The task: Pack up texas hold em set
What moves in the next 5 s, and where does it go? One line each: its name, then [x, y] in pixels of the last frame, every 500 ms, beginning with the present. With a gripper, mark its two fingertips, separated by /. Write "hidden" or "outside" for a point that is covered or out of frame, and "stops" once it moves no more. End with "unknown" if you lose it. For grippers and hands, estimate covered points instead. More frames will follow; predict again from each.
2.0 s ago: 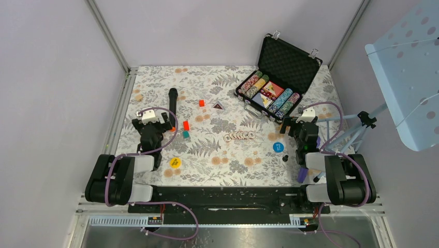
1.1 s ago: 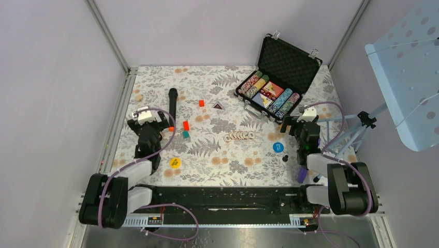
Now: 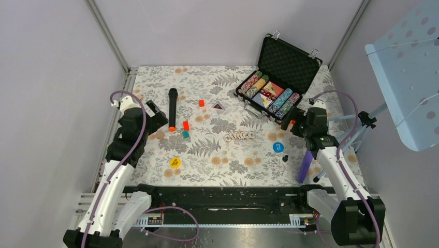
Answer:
robot's left gripper: [145, 124]/[163, 113] [149, 125]/[170, 119] [149, 125]/[169, 120] [150, 126]/[171, 122] [151, 127]/[172, 123] [152, 127]/[172, 123] [153, 127]/[173, 124] stops
robot's right gripper: [282, 122]/[299, 128] [270, 116]/[287, 118] [260, 114]/[276, 113] [251, 116]/[266, 112] [248, 118]/[262, 111] [238, 106]/[251, 98] [225, 97]/[236, 88] [220, 101]/[227, 90] [218, 105]/[224, 94] [216, 110]/[221, 100] [218, 111]/[221, 103]

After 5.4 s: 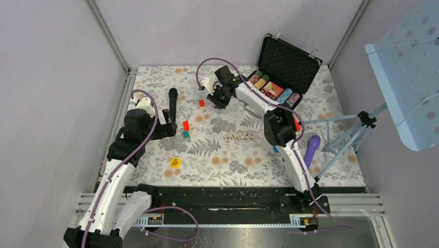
black and red triangular button: [218, 106] [218, 106] hidden hidden hidden hidden [270, 88] hidden [270, 88] stops
robot's right gripper: [218, 108]/[219, 104] [218, 106]/[218, 105] [224, 94]/[224, 93] [264, 81]/[265, 80] [273, 81]/[274, 81] [271, 85]/[276, 81] [260, 85]/[268, 80] [229, 86]/[243, 84] [212, 115]/[228, 112] [209, 117]/[223, 115] [209, 119]/[223, 116]

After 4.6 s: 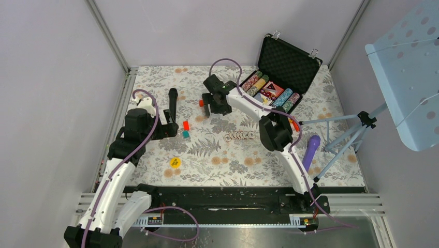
robot's right gripper: [208, 117]/[223, 115] [209, 118]/[223, 114] [206, 99]/[220, 95] [200, 104]/[213, 101] [211, 113]/[225, 110] [206, 116]/[220, 112] [209, 119]/[222, 116] stops

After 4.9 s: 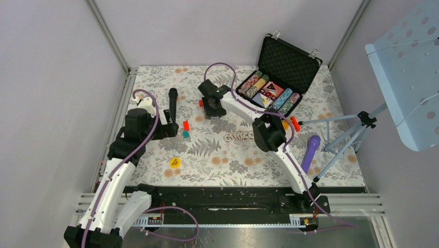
robot's right gripper: [210, 119]/[219, 117] [213, 120]/[220, 118] [210, 120]/[223, 116] [208, 116]/[217, 114] [214, 118]/[222, 115] [211, 115]/[223, 111] [210, 101]/[220, 101] [209, 111]/[215, 111] [214, 118]/[220, 117] [213, 124]/[225, 120] [214, 127]/[225, 123]

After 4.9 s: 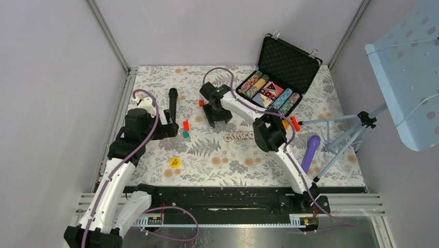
clear round dealer button: [219, 122] [219, 122] [219, 123] [219, 123] [218, 122] [218, 122] [218, 122] [225, 115] [233, 107] [260, 91] [269, 87]
robot's right gripper: [215, 127]/[226, 123] [214, 127]/[224, 123] [214, 126]/[224, 123] [214, 126]/[224, 123] [213, 125]/[223, 122] [214, 124]/[223, 121] [214, 124]/[223, 121] [214, 122]/[223, 119] [224, 113]/[233, 111] [255, 90]/[265, 91] [265, 83]/[275, 85]

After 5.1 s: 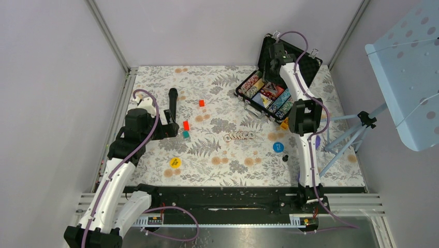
robot's right gripper: [266, 83]/[276, 85] [268, 82]/[281, 84] [276, 83]/[294, 86] [271, 133]/[286, 140] [271, 137]/[285, 145] [272, 139]/[286, 145] [269, 141]/[283, 145] [269, 141]/[283, 143] [265, 142]/[279, 144] [260, 144]/[275, 145] [263, 145]/[278, 147]

